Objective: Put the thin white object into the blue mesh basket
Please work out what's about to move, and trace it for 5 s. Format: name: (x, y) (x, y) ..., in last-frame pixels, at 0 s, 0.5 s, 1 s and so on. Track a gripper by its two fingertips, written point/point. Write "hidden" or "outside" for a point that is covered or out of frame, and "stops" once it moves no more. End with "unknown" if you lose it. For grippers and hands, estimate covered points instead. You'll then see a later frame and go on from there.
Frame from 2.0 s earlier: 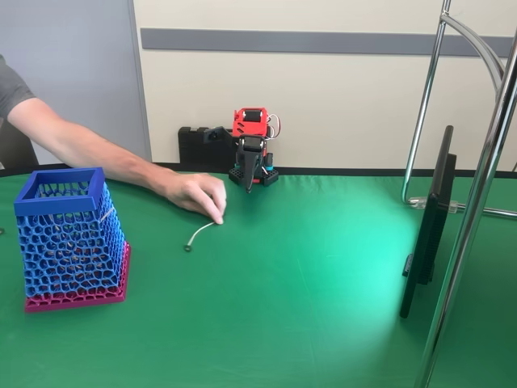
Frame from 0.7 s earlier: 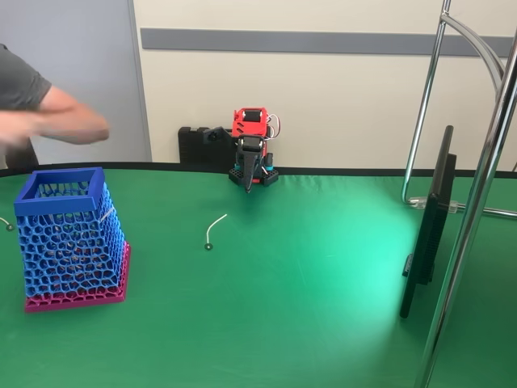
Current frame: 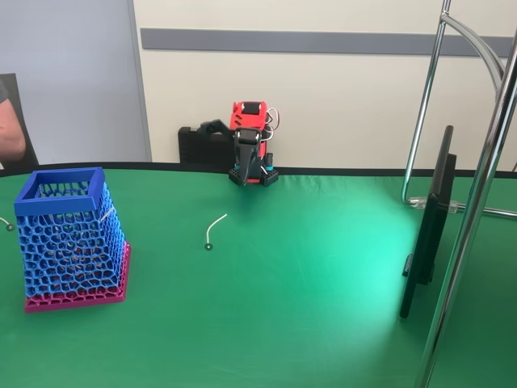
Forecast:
thin white wire with metal ring: (213, 232) (213, 232) (213, 232) (213, 232) (213, 232) (213, 232) (213, 232) (213, 232) (213, 232) (207, 228) (200, 222)
gripper: (243, 187)/(243, 187) (245, 155)/(245, 155) (240, 159)/(240, 159) (232, 190)/(232, 190) (216, 206)/(216, 206) (207, 224)/(197, 224) (210, 234)/(198, 235) (213, 241)/(203, 242) (213, 245)/(203, 246) (211, 246)/(208, 246) (211, 246)/(208, 246)

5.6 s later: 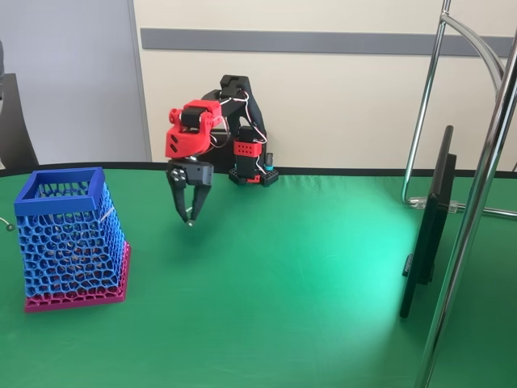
thin white wire with metal ring: (191, 216) (153, 186) (112, 155) (82, 154) (71, 152) (60, 146) (42, 137) (34, 124) hidden hidden hidden
gripper: (190, 225)/(187, 225) (151, 191)/(149, 190) (116, 152)/(114, 151) (82, 153)/(80, 152) (74, 155)/(73, 153) (57, 142)/(56, 140) (50, 155)/(43, 132) (55, 144)/(41, 108) (66, 150)/(39, 119) (78, 181)/(44, 153) (102, 154)/(71, 127)

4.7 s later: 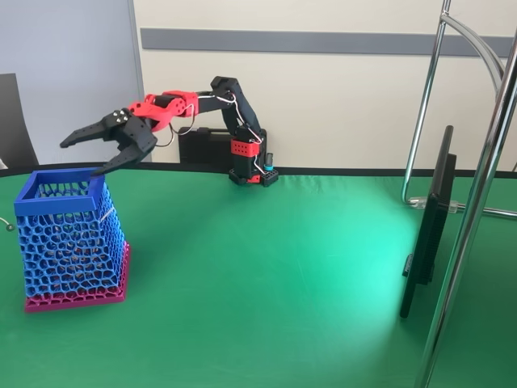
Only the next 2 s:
gripper: (89, 175)/(55, 147) (123, 144)/(98, 122) (189, 128)/(189, 128) (242, 149)/(242, 149) (247, 182)/(247, 182)

